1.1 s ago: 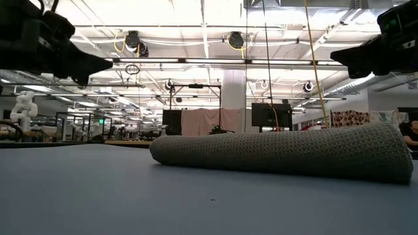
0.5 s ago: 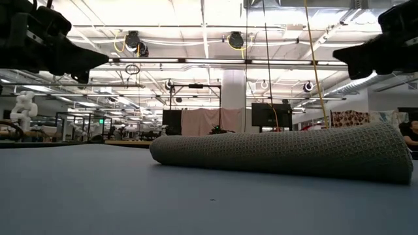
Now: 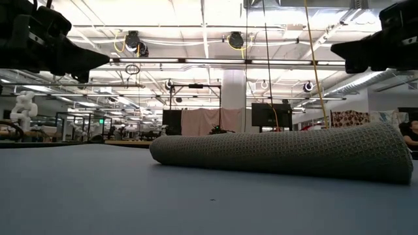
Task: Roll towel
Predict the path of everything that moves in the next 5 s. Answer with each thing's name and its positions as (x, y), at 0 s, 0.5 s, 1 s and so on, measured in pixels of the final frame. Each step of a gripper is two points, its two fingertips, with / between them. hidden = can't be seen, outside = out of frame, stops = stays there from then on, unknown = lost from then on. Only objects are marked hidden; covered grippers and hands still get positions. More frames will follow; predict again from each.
robot's left gripper: (107, 61)/(107, 61) (107, 61)/(107, 61) (103, 58)/(103, 58) (99, 55)/(98, 55) (101, 56)/(101, 56) stops
robot's right gripper: (332, 47)/(332, 47) (329, 60)/(329, 60) stops

